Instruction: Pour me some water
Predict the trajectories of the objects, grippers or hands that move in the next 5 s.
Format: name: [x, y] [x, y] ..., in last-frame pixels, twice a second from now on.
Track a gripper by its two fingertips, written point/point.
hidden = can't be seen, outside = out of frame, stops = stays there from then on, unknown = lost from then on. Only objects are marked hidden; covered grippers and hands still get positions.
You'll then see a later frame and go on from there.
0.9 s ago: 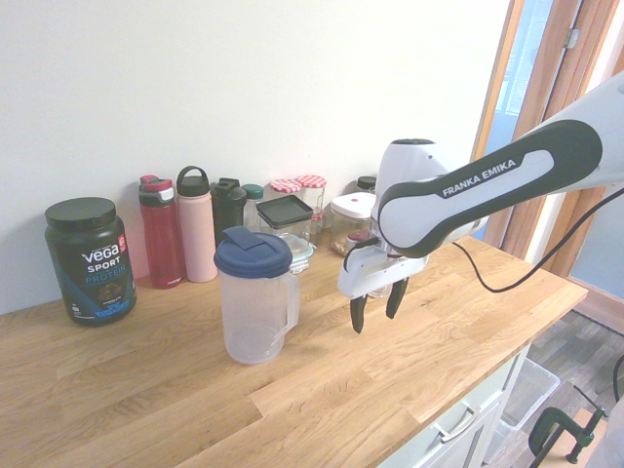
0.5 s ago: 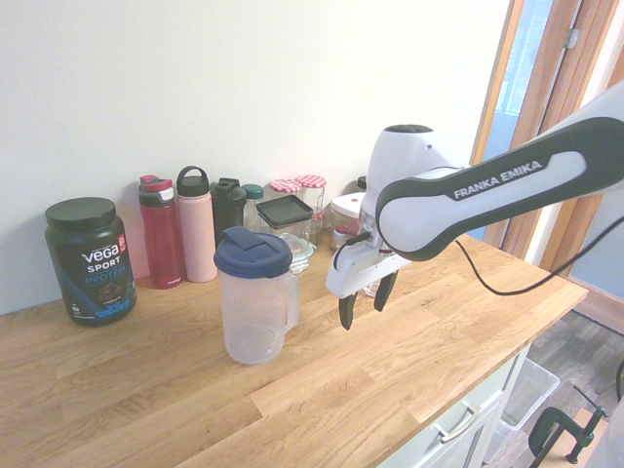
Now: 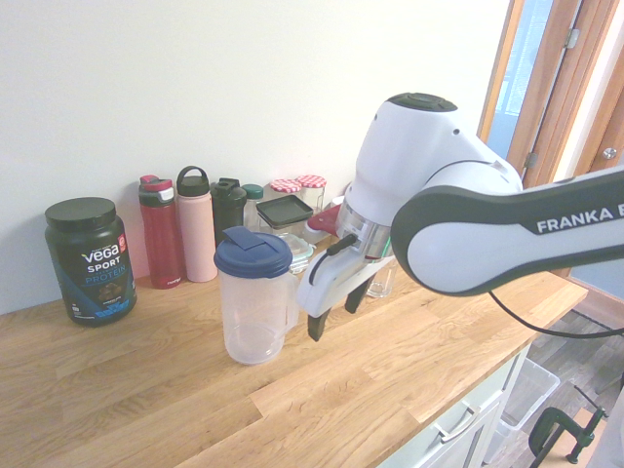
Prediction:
clear pitcher with blue lid: [254, 297] [254, 297] [254, 296] [254, 294] [249, 292] [275, 285] [351, 271] [404, 262] [458, 253] [463, 248] [456, 247]
robot gripper: [316, 340]/[351, 313] [268, 312]/[307, 291] [266, 307]/[297, 290] [270, 304]/[287, 295] [269, 303]/[281, 295] [296, 295]/[305, 288] [376, 278]/[384, 273] [430, 262]/[437, 258] [485, 247]/[489, 244] [485, 233]/[489, 230] [472, 228]/[477, 224]

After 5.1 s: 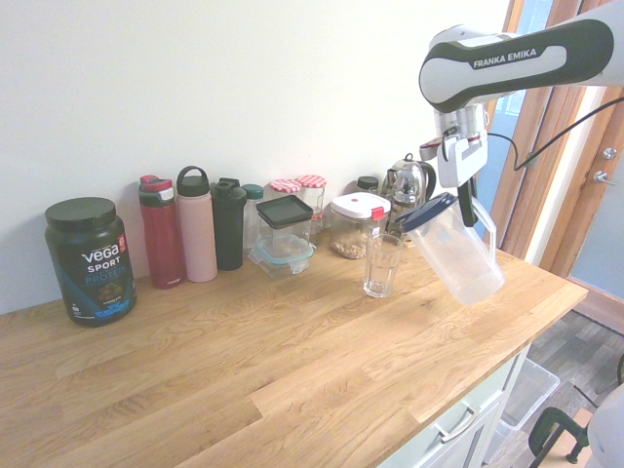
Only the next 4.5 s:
clear pitcher with blue lid: [454, 248] [456, 247] [457, 246] [457, 246] [447, 250] [430, 261] [376, 268] [299, 277] [262, 292] [249, 304]
robot gripper: [469, 227]/[474, 223] [473, 229]/[478, 225] [478, 231]/[482, 227] [481, 234]/[485, 230] [474, 245]/[478, 241] [459, 259]/[464, 255] [405, 273]/[412, 268] [324, 287]/[333, 281] [284, 304]/[293, 298] [269, 321]/[279, 314]

